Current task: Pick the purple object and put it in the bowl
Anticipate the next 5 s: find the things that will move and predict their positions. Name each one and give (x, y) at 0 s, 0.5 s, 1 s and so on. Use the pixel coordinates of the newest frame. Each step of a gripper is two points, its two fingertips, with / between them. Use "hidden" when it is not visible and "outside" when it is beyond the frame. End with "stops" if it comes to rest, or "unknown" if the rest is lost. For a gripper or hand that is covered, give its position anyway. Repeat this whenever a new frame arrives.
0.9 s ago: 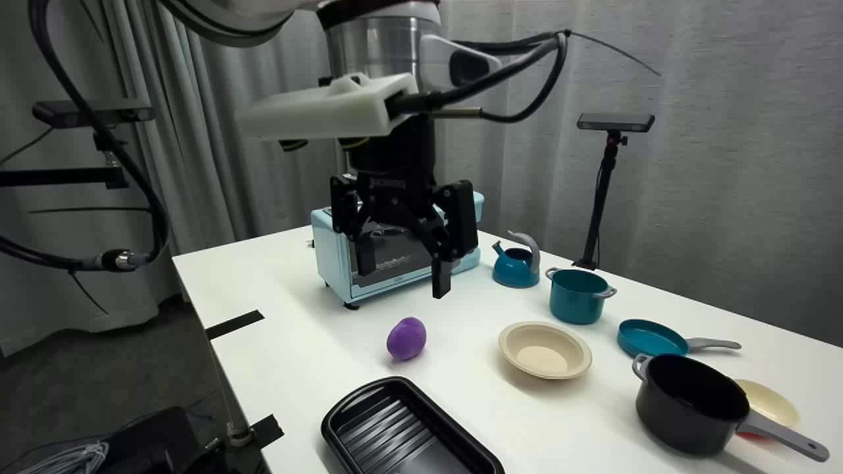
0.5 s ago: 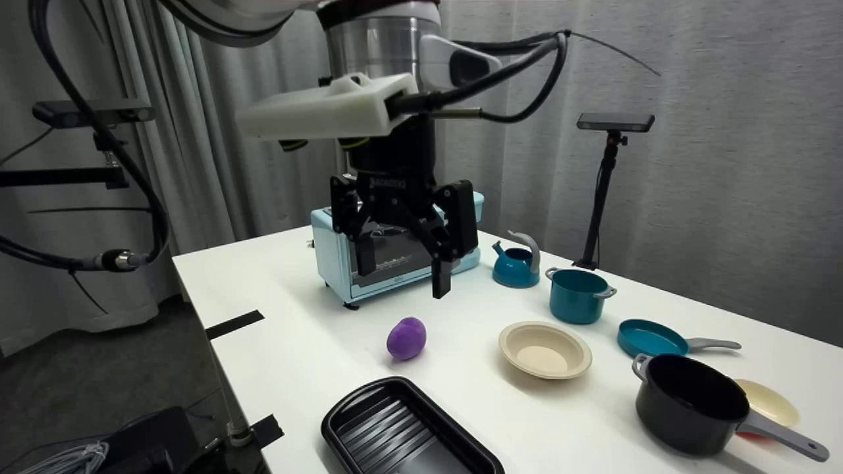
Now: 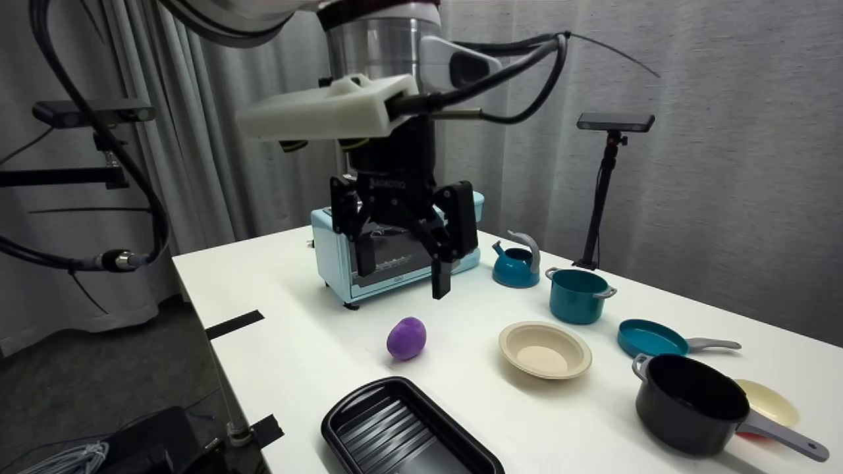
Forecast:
purple egg-shaped toy: (406, 338) (406, 338) (406, 338) (406, 338) (406, 338) (403, 334) (424, 294) (468, 244) (537, 262) (556, 292) (556, 320)
gripper: (441, 295)/(372, 276) (430, 304)/(368, 282) (426, 305)/(374, 286) (430, 327)/(382, 312) (423, 336)/(380, 324) (417, 341)/(389, 335) (427, 307)/(415, 305) (471, 244)/(460, 242) (549, 254)/(537, 251) (574, 331)/(562, 326) (562, 358)/(551, 351)

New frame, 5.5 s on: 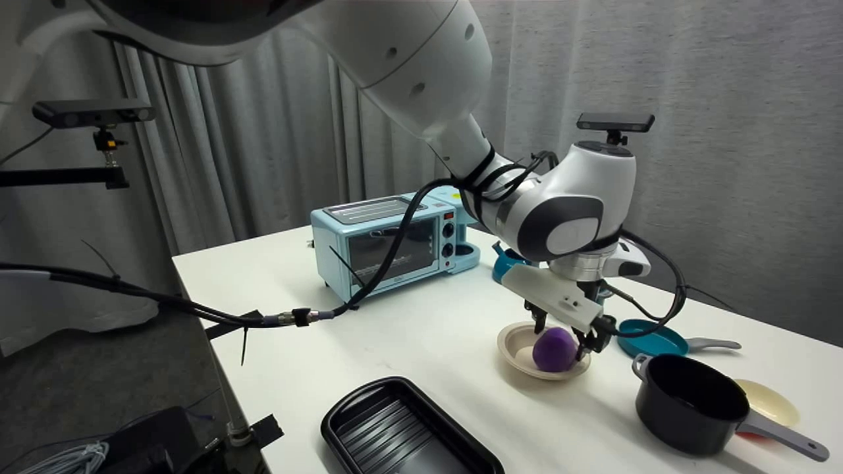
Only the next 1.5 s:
gripper: (578, 359)/(541, 335) (590, 324)/(543, 298) (583, 322)/(535, 295) (582, 323)/(534, 295)

